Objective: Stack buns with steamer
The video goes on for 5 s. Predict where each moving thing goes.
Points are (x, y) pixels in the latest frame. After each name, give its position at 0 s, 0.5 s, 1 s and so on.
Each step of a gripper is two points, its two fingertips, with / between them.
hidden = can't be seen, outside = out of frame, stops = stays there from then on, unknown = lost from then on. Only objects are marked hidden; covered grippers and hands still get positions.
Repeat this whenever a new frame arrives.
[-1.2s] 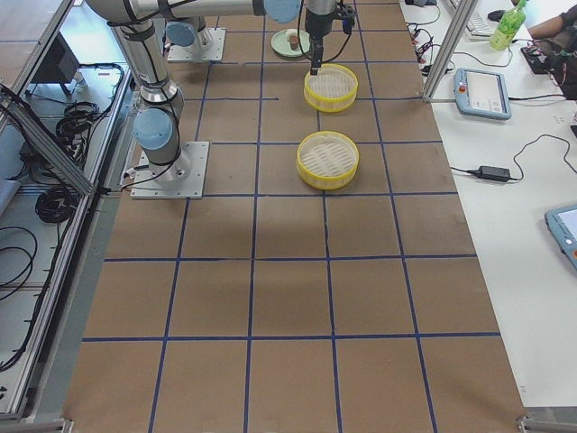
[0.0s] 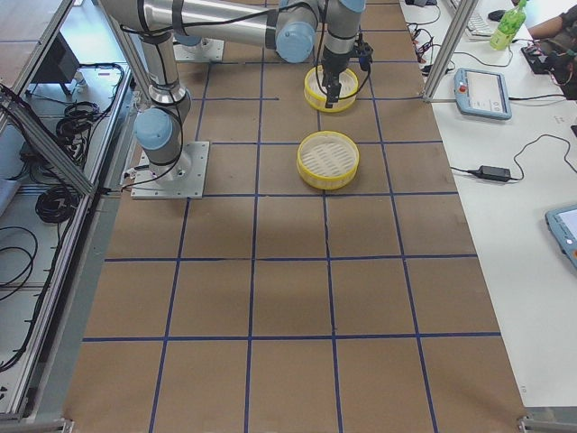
yellow steamer tray: (327, 161) (327, 161) (327, 161) (327, 161) (327, 161) (330, 159) (334, 157) (338, 150) (341, 134) (342, 113) (342, 86)
white bun: hidden hidden (291, 34) (291, 34) (291, 34) (299, 36) (311, 38) (318, 39) hidden hidden hidden
left gripper: outside outside (292, 35)/(293, 29) (292, 34)/(293, 28) (293, 32)/(294, 27) (300, 33)/(300, 29) (311, 36)/(311, 32) (319, 43)/(319, 38) (323, 55)/(323, 50) (318, 56)/(318, 52) (304, 45)/(304, 41)
right gripper: (329, 108)/(330, 103) (334, 146)/(335, 141) (339, 182)/(340, 176) (335, 188)/(336, 182) (331, 193)/(332, 188) (332, 191)/(333, 186) (337, 184)/(337, 180) (340, 173)/(340, 170) (342, 157)/(342, 154) (341, 135)/(341, 131) (337, 104)/(337, 101)

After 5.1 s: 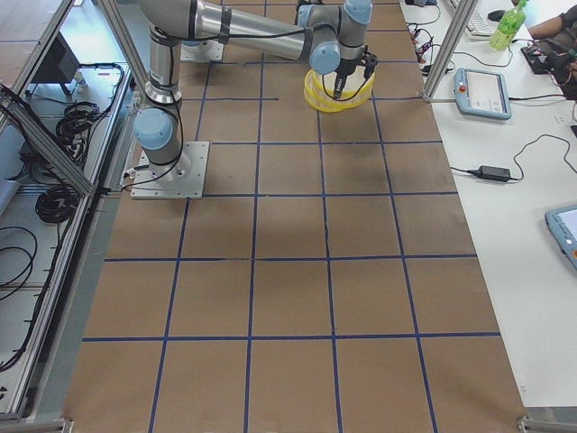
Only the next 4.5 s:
yellow steamer tray: (342, 81) (338, 78) (334, 75) stops
left gripper: (302, 43)/(302, 39) (300, 43)/(300, 38) (297, 42)/(297, 38) (302, 43)/(302, 38) (310, 43)/(310, 38) (316, 44)/(316, 39) (316, 55)/(316, 50) (316, 65)/(316, 59) stops
right gripper: (336, 99)/(336, 96) (331, 96)/(331, 92) (326, 92)/(326, 88) (324, 92)/(324, 88) (323, 92)/(324, 88) (323, 92)/(324, 87) (322, 83)/(323, 78) (321, 75)/(322, 70) stops

